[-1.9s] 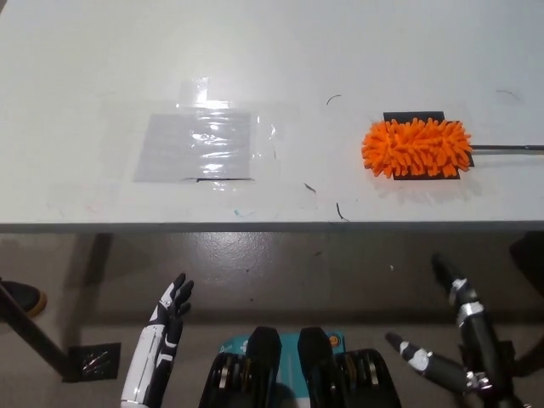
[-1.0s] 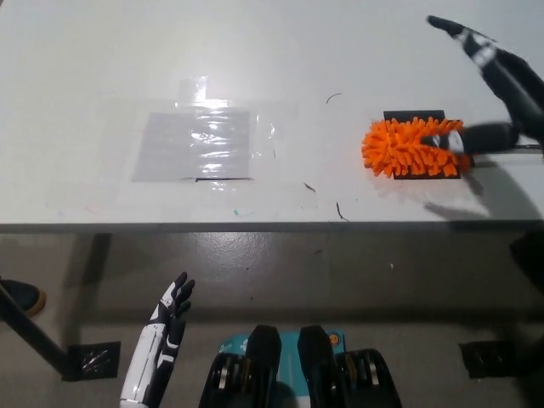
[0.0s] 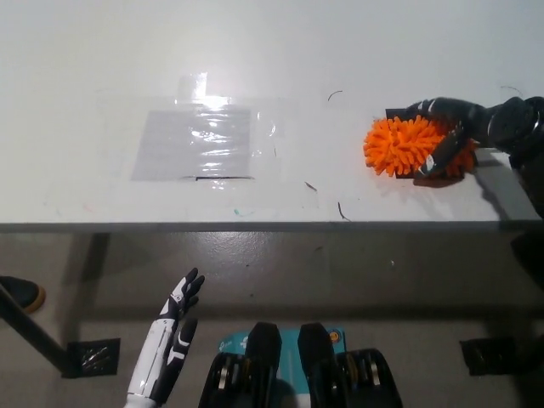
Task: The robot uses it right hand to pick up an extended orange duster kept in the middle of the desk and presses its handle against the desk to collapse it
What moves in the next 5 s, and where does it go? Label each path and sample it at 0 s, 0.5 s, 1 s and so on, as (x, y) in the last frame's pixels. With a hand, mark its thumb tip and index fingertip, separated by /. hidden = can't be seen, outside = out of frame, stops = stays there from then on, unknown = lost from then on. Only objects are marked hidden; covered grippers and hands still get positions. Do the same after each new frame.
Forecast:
orange duster with telescopic handle: (442, 149) (442, 149) (449, 147) (470, 135) (485, 60) (488, 29) (448, 57) (425, 61) (433, 45) (437, 16) (433, 30)
left robot hand: (194, 320)/(196, 269) (200, 321)/(201, 270) (202, 319)/(203, 267) (203, 317)/(203, 265) (202, 318)/(203, 267) (200, 322)/(201, 273) (198, 325)/(201, 278) (199, 325)/(201, 278) (199, 323)/(201, 276) (202, 313)/(204, 265) (203, 307)/(206, 260)
right robot hand: (416, 176)/(400, 116) (422, 179)/(414, 119) (422, 146)/(425, 96) (441, 116)/(453, 71) (457, 24)/(473, 13) outside outside (402, 7)/(437, 0) (411, 0)/(449, 0) outside outside

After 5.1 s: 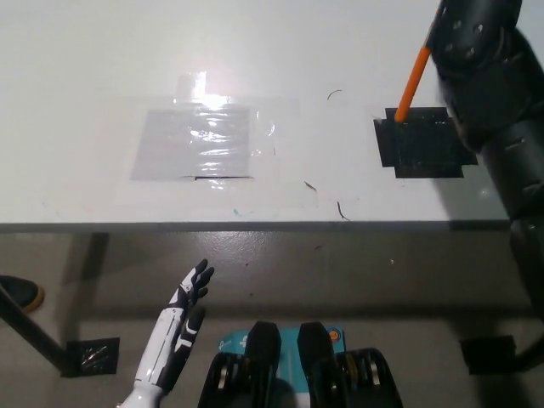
orange duster with telescopic handle: (432, 38) (425, 50) (424, 59) (427, 57) (424, 55) (405, 88) (405, 84) (405, 41) (390, 22) (369, 92) (353, 117)
left robot hand: (203, 307)/(206, 260) (202, 303)/(206, 257) (202, 301)/(207, 253) (203, 303)/(208, 256) (204, 311)/(209, 263) (204, 315)/(208, 264) (202, 314)/(206, 264) (201, 319)/(203, 269) (198, 319)/(201, 268) stops
right robot hand: outside (425, 0)/(463, 0) (423, 0)/(463, 0) (424, 0)/(465, 0) (413, 0)/(454, 0) (381, 85)/(432, 34) (382, 74)/(434, 34) (378, 44)/(425, 7) (360, 19)/(390, 5) (353, 104)/(344, 28) (357, 158)/(344, 82)

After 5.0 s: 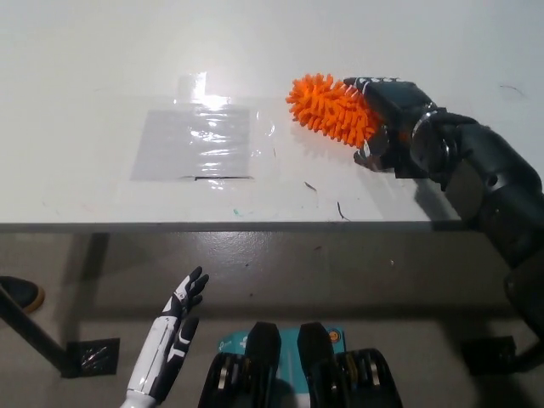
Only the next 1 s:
right robot hand: (357, 158)/(344, 82) (349, 73)/(361, 0) (382, 159)/(393, 61)

